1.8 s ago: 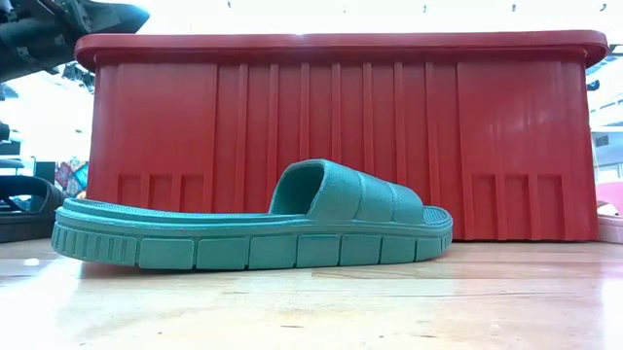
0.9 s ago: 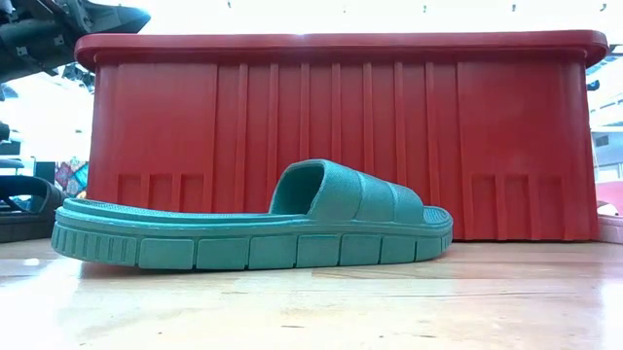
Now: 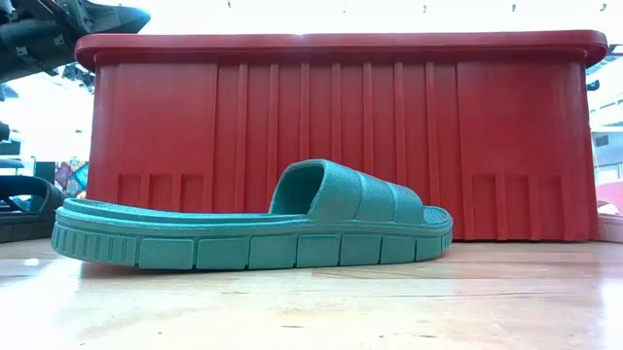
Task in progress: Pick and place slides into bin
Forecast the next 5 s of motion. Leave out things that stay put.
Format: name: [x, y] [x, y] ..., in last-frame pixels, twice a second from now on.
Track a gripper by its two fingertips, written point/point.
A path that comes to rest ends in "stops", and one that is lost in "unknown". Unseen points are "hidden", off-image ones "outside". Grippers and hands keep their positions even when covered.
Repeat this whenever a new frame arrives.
left gripper: [150, 17]/[147, 13] [150, 17]/[147, 13] [116, 33]/[103, 33] outside outside outside outside outside outside outside outside
right gripper: outside outside outside outside outside [355, 96]/[385, 101] [367, 107]/[397, 111] [380, 117]/[409, 122] [380, 117]/[409, 122] [377, 114]/[406, 118] [373, 94]/[404, 99]

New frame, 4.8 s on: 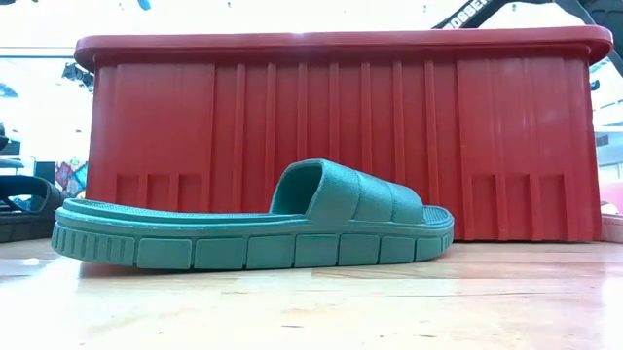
red plastic bin: [344, 135] [344, 135] [344, 135] [344, 135] [344, 135] [344, 135] [312, 134] [305, 134] stops
teal slide: [253, 223] [253, 223] [253, 223] [253, 223] [253, 223] [253, 223] [229, 223] [224, 224] stops
right gripper: [375, 112]/[404, 117] [370, 68]/[404, 73] [444, 31]/[456, 29] [506, 38]/[530, 43] [555, 42]/[589, 53] [555, 60]/[591, 72] [543, 67]/[574, 86] [553, 57]/[585, 82] [568, 43]/[604, 73] [573, 25]/[587, 64] [589, 38]/[602, 71]

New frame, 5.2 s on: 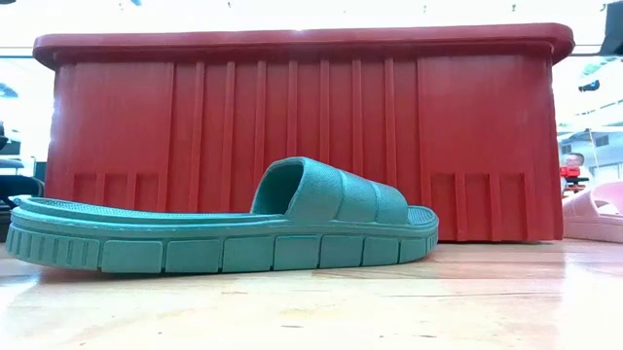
left gripper: outside outside outside outside outside [190, 12]/[88, 7] [233, 12]/[140, 13] [276, 11]/[191, 18] [307, 7]/[227, 19] [325, 2]/[246, 17] [320, 7]/[240, 17]
right gripper: [601, 52]/[621, 78] [581, 183]/[598, 205] [586, 191]/[600, 206] [615, 169]/[621, 175] outside outside outside outside outside outside outside

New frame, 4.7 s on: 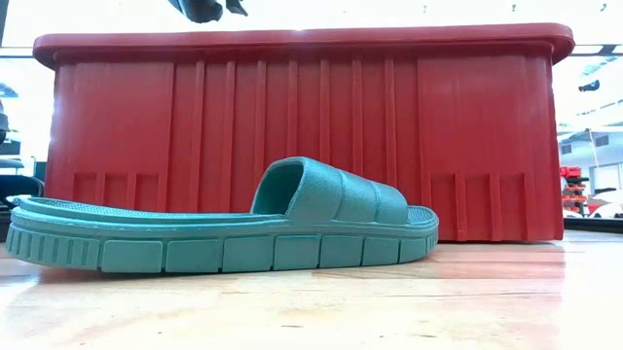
left gripper: [325, 0]/[246, 15] [316, 12]/[237, 19] [357, 24]/[305, 33] [370, 58]/[338, 65] [329, 103]/[299, 108] [324, 120]/[295, 124] [330, 122]/[301, 126] [328, 122]/[299, 126] [331, 122]/[302, 126] [388, 89]/[354, 94] [385, 58]/[345, 63]
right gripper: outside outside outside outside outside outside outside [422, 11]/[479, 10] [424, 14]/[482, 14] [467, 28]/[509, 31] [521, 97]/[576, 92]

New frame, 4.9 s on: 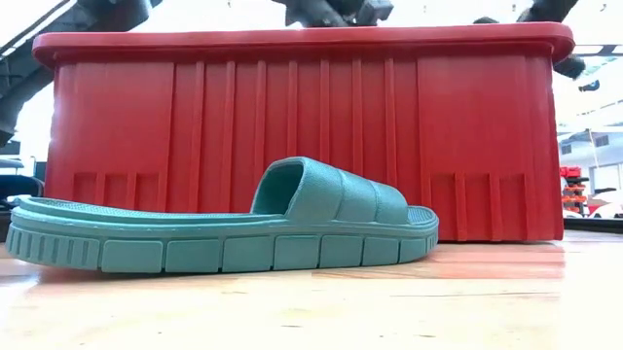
left gripper: [385, 63]/[346, 68] [389, 35]/[343, 44] [387, 35]/[341, 44] [380, 38]/[338, 46] [372, 42]/[335, 49] [371, 43]/[333, 49] [378, 40]/[332, 45] [385, 38]/[331, 41] [372, 38]/[328, 42] outside outside
right gripper: [516, 83]/[574, 76] [540, 154]/[584, 156] [545, 190]/[579, 191] [547, 169]/[574, 170] [549, 148]/[569, 150] [550, 136]/[567, 138] outside outside outside outside [293, 82]/[317, 87]

